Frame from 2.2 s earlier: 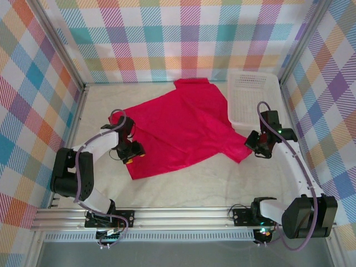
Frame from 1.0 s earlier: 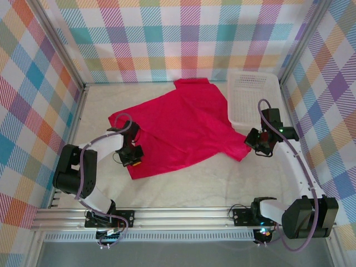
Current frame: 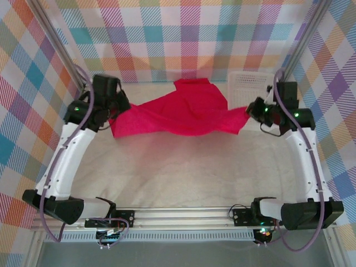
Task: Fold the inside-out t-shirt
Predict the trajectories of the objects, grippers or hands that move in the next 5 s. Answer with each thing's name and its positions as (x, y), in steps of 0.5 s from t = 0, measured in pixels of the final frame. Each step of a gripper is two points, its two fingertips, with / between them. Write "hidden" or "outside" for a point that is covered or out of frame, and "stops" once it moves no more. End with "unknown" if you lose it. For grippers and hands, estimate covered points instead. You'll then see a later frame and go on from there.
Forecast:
red t-shirt: (182, 112) (161, 95) (164, 136) (172, 156) (172, 158) stops
robot's left gripper: (122, 103)/(122, 103) (53, 60)/(53, 60) (14, 61)/(14, 61) (97, 92)/(97, 92) (100, 109)/(113, 102) (119, 140)/(131, 132) (121, 139)/(132, 131) (121, 139)/(132, 131) (120, 138)/(132, 130) (118, 139)/(130, 131) (117, 138)/(129, 129)
robot's right gripper: (249, 110)/(250, 110) (275, 62)/(275, 62) (301, 53)/(301, 53) (228, 80)/(228, 81) (200, 93)/(209, 97) (196, 120)/(205, 122) (197, 117)/(198, 117) (186, 86)/(189, 87) (193, 103)/(201, 105) (196, 104)/(204, 106) (198, 102)/(198, 103)

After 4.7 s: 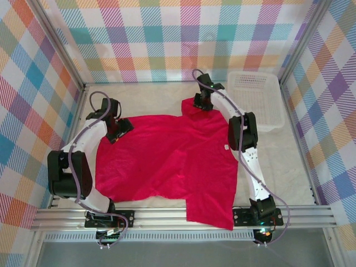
red t-shirt: (173, 161) (173, 161) (173, 161) (171, 154) (168, 148) (167, 146) (168, 145) (169, 145) (169, 144) (165, 136) (165, 136)
robot's left gripper: (117, 138)/(129, 130) (117, 138)/(129, 129) (115, 138)/(127, 129) (114, 131)/(123, 121) (108, 115)/(117, 106) (113, 138)/(124, 128) (102, 149)/(111, 138) (109, 125)/(119, 115) (122, 112)/(130, 104) (119, 103)/(125, 94) (98, 118)/(107, 107)
robot's right gripper: (196, 106)/(202, 107) (197, 94)/(197, 94) (195, 102)/(202, 104) (196, 114)/(202, 116) (195, 99)/(203, 102) (191, 123)/(201, 125) (207, 137)/(217, 140) (199, 120)/(210, 123) (194, 105)/(204, 107) (192, 97)/(199, 102) (189, 108)/(199, 111)

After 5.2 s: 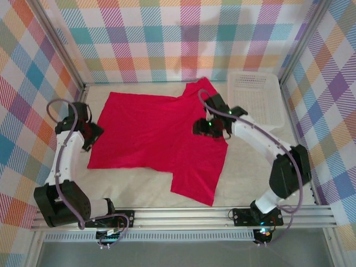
red t-shirt: (165, 136) (165, 136) (165, 136) (166, 136) (166, 136) (164, 132) (163, 131) (161, 128) (127, 116) (152, 125) (159, 138)
robot's left gripper: (90, 144)/(98, 134) (89, 171)/(95, 162) (95, 166)/(96, 165) (91, 158)/(91, 158) (91, 159)/(91, 158) (86, 152)/(87, 152) (87, 153)/(87, 153) (79, 138)/(79, 138) (14, 70)/(15, 70) outside (80, 98)/(80, 98)
robot's right gripper: (196, 131)/(206, 133) (208, 160)/(219, 162) (203, 181)/(214, 182) (208, 198)/(220, 199) (211, 198)/(213, 198) (209, 168)/(210, 168) (213, 170)/(213, 170) (216, 144)/(216, 144) (254, 72)/(255, 72) (288, 38)/(289, 38) (219, 55)/(219, 55)

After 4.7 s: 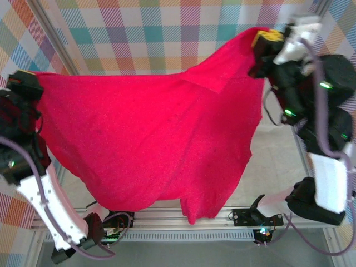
red t-shirt: (156, 130) (162, 143) (167, 156) (170, 161) (170, 161) (170, 160) (170, 157) (168, 149) (166, 140) (166, 140) (166, 135)
robot's left gripper: (25, 72)/(25, 72) (97, 112)/(99, 108) (110, 125)/(118, 117) (119, 147)/(127, 139) (120, 145)/(127, 137) (121, 147)/(128, 140) (119, 145)/(126, 137) (119, 133)/(127, 126) (121, 110)/(128, 104) (113, 125)/(121, 117) (116, 148)/(124, 140)
robot's right gripper: (260, 30)/(261, 30) (209, 74)/(214, 73) (200, 112)/(212, 113) (193, 114)/(202, 117) (196, 118)/(197, 118) (190, 94)/(190, 94) (188, 106)/(194, 108) (195, 115)/(201, 117) (195, 99)/(200, 101) (189, 107)/(196, 109) (201, 146)/(209, 147)

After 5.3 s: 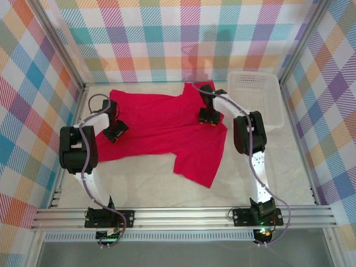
red t-shirt: (167, 127) (168, 131) (169, 132) (169, 132) (169, 133) (169, 135) (169, 137) (168, 132) (168, 128) (169, 125) (169, 124)
robot's left gripper: (116, 139)/(124, 132) (116, 141)/(124, 134) (99, 148)/(106, 139) (98, 167)/(102, 158) (99, 162)/(99, 162) (95, 157)/(95, 157) (92, 157)/(92, 156) (99, 147)/(99, 147) (99, 139)/(99, 138) (102, 130)/(102, 130) (111, 137)/(120, 129)
robot's right gripper: (203, 122)/(212, 124) (206, 128)/(215, 128) (208, 136)/(219, 137) (204, 161)/(215, 162) (202, 192)/(214, 192) (211, 193)/(211, 193) (223, 186)/(224, 186) (217, 140)/(218, 140) (215, 119)/(215, 119) (211, 108)/(212, 109) (198, 129)/(208, 130)

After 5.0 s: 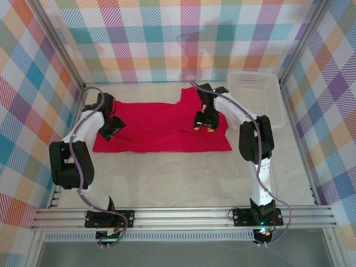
red t-shirt: (169, 124) (169, 124) (169, 124) (168, 128) (168, 131) (169, 145) (170, 149) (170, 149) (170, 149) (170, 149) (167, 156)
robot's left gripper: (111, 137)/(120, 129) (119, 144)/(127, 136) (119, 143)/(127, 136) (118, 138)/(127, 130) (119, 137)/(126, 130) (112, 158)/(120, 150) (106, 126)/(115, 118) (104, 126)/(113, 119) (108, 124)/(109, 124) (106, 126)/(106, 126) (103, 147)/(103, 147)
robot's right gripper: (198, 128)/(209, 130) (192, 132)/(197, 134) (191, 118)/(192, 118) (185, 115)/(194, 118) (197, 138)/(207, 140) (207, 167)/(217, 169) (195, 103)/(207, 106) (202, 106)/(215, 108) (204, 106)/(205, 106) (206, 105)/(206, 105) (215, 136)/(216, 136)

